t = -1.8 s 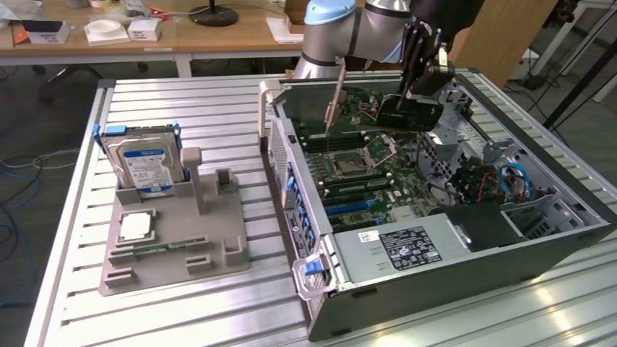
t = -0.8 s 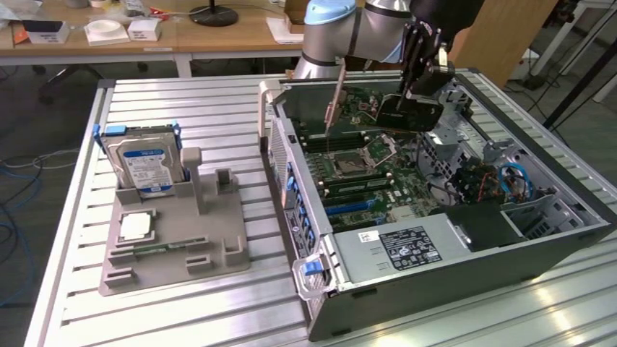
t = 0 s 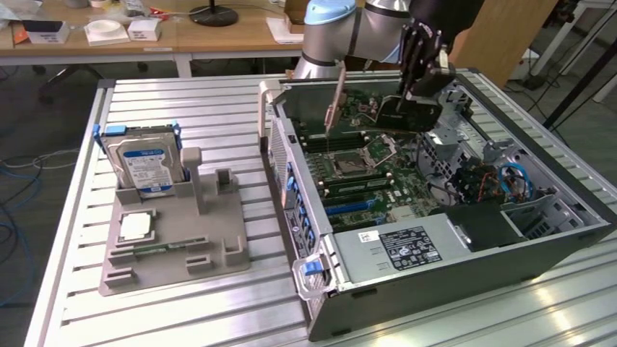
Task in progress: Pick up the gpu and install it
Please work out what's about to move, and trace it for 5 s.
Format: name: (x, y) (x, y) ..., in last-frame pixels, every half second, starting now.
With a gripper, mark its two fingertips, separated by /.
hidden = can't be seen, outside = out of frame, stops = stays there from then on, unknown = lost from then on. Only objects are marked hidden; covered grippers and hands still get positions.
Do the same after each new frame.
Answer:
graphics card with metal bracket: (385, 112) (385, 114) (386, 115) (387, 117) (388, 118) (388, 119) (386, 122) (384, 125) (382, 129) (378, 132) (376, 135)
gripper: (400, 104)/(403, 111) (398, 106)/(402, 113) (399, 107)/(403, 114) (402, 107)/(407, 114) (402, 107)/(407, 114) (401, 109)/(406, 116) (400, 112)/(405, 119) (399, 116)/(403, 123) (397, 119)/(401, 126) (390, 123)/(395, 130) (388, 126)/(392, 133)

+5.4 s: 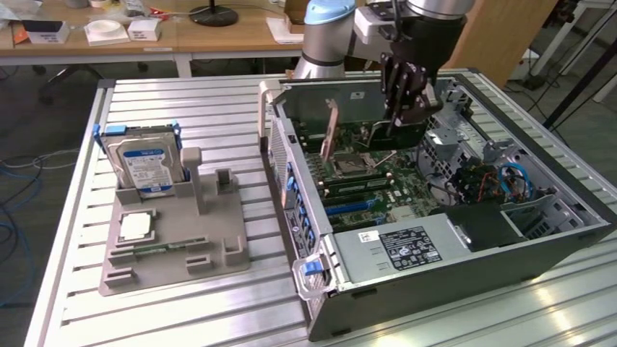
graphics card with metal bracket: (375, 137) (376, 141) (376, 144) (376, 145) (376, 146) (373, 150) (371, 154) (369, 160) (368, 165) (366, 170) (365, 175)
gripper: (388, 128)/(392, 135) (389, 131)/(393, 138) (390, 134)/(394, 142) (390, 135)/(394, 142) (389, 135)/(394, 142) (386, 140)/(390, 147) (384, 144)/(388, 152) (382, 149)/(385, 156) (379, 155)/(383, 163) (378, 162)/(382, 170) (377, 169)/(381, 176)

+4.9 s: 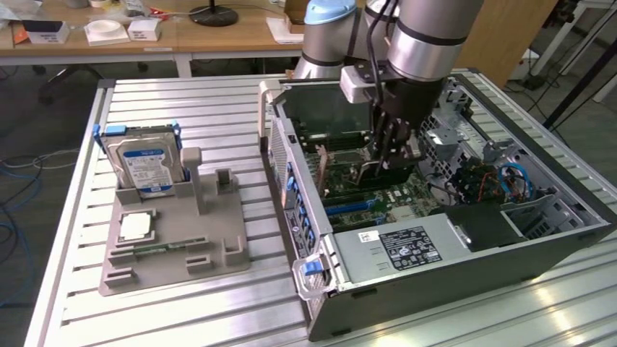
graphics card with metal bracket: (365, 174) (364, 177) (362, 180) (361, 183) (359, 185) (359, 186) (356, 187) (353, 188) stops
gripper: (377, 168)/(381, 175) (376, 173)/(380, 180) (374, 177)/(378, 184) (372, 178)/(376, 186) (371, 177)/(374, 185) (369, 179)/(372, 186) (367, 179)/(370, 187) (363, 180)/(366, 188) stops

